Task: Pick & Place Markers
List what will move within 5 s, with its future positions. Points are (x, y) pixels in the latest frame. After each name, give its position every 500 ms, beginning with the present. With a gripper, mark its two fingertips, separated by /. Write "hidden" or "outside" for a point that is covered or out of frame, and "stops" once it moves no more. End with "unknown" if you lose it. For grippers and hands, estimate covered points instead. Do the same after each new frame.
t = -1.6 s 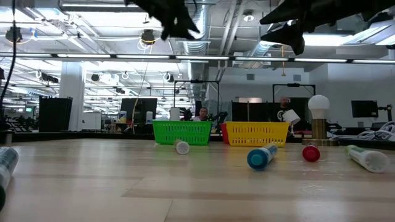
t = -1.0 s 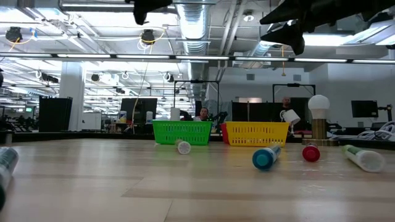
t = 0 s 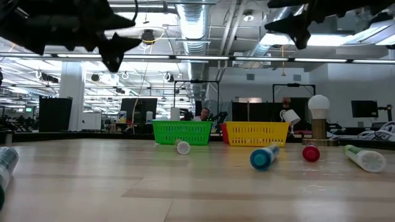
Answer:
robot's left gripper: (142, 40)/(135, 24) (132, 63)/(123, 48) (130, 65)/(122, 50) (130, 65)/(122, 51) (130, 65)/(122, 51) (130, 65)/(122, 51) (130, 65)/(122, 51) (130, 66)/(122, 52) (130, 66)/(122, 52) (133, 53)/(124, 38) (134, 35)/(125, 19)
robot's right gripper: (267, 10)/(265, 27) outside/(293, 1) (391, 14)/(385, 29) outside outside outside outside outside outside outside (327, 52)/(330, 55)

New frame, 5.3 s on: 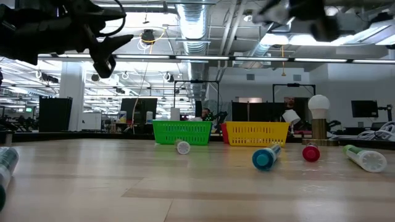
gray marker with white end: (280, 12) (254, 13) (223, 11) (183, 10) (168, 3) (168, 5) (169, 7) (169, 10) (169, 13) (167, 28) (168, 52)
robot's left gripper: (134, 36)/(126, 16) (134, 28)/(125, 7) (143, 2)/outside (165, 12)/outside (169, 19)/outside (171, 18)/outside (180, 16)/outside (183, 11)/outside (182, 8)/(181, 1) (183, 26)/(182, 19) (184, 40)/(184, 35)
robot's right gripper: (263, 23)/(266, 27) (237, 18)/(238, 22) (212, 22)/(213, 26) (172, 11)/(173, 15) (164, 1)/(164, 6) (164, 3)/(165, 7) (165, 8)/(166, 12) (165, 9)/(166, 13) (164, 1)/(167, 15) (186, 31)/(190, 52) (232, 28)/(235, 39)

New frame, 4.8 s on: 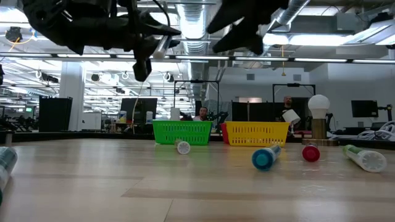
gray marker with white end: (164, 43) (173, 66) (183, 88) (178, 109) (180, 123) hidden hidden hidden hidden hidden hidden
robot's left gripper: (180, 41)/(180, 34) (188, 48)/(189, 44) (199, 75)/(200, 73) (195, 111)/(195, 110) (192, 125)/(192, 125) (194, 131)/(194, 130) (200, 90)/(201, 87) (205, 24)/(211, 9) (212, 42)/(224, 27) (213, 83)/(229, 71) (215, 85)/(230, 74)
robot's right gripper: (207, 35)/(211, 51) (265, 16)/(264, 29) (283, 17)/(282, 31) (284, 21)/(283, 33) (281, 24)/(282, 35) (281, 23)/(282, 35) (281, 24)/(282, 35) (281, 24)/(282, 35) (282, 23)/(282, 33) (288, 11)/(286, 24) outside

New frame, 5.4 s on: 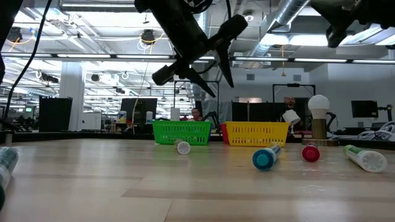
pink-capped marker: (182, 147) (182, 147) (182, 147) (182, 147) (181, 147) (179, 142) (178, 131) (176, 119) (182, 101) (193, 79) (204, 57)
robot's left gripper: (215, 97)/(231, 86) (200, 114)/(217, 105) (192, 130)/(212, 123) (177, 132)/(197, 126) (165, 147)/(185, 142) (163, 157)/(184, 153) (165, 156)/(174, 155) (167, 147)/(174, 145) (226, 36)/(230, 28) outside (203, 62)/(206, 58)

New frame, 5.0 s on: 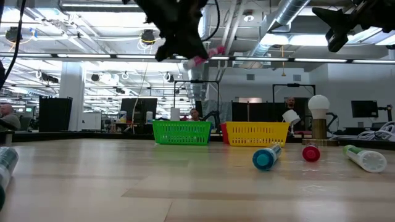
pink-capped marker: (204, 57) (196, 77) (187, 96) (187, 108) (188, 115) (187, 118) hidden hidden hidden hidden hidden
robot's left gripper: (203, 62)/(206, 58) (182, 83)/(184, 82) (181, 102)/(181, 101) (184, 106)/(185, 105) (185, 120)/(185, 120) (181, 123)/(181, 122) (181, 122)/(182, 121) (183, 120)/(184, 118) (190, 75)/(192, 70) (202, 48)/(206, 39) (204, 39)/(211, 25)
robot's right gripper: outside/(313, 10) outside/(313, 11) (324, 0)/(313, 17) (324, 6)/(313, 22) stops

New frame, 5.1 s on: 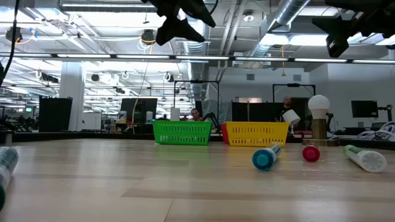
dark green-capped marker: (4, 173) (4, 173) (4, 173) (4, 173) (4, 173) (4, 173) (3, 173) (2, 174) (30, 148) (101, 83) (158, 31)
robot's left gripper: (205, 40)/(213, 25) (200, 59)/(213, 39) (156, 74)/(175, 58) (126, 55)/(118, 26) (80, 30)/(9, 15) (32, 97)/outside (17, 162)/outside (25, 199)/outside (3, 205)/outside (95, 140)/(78, 139) (177, 35)/(176, 28)

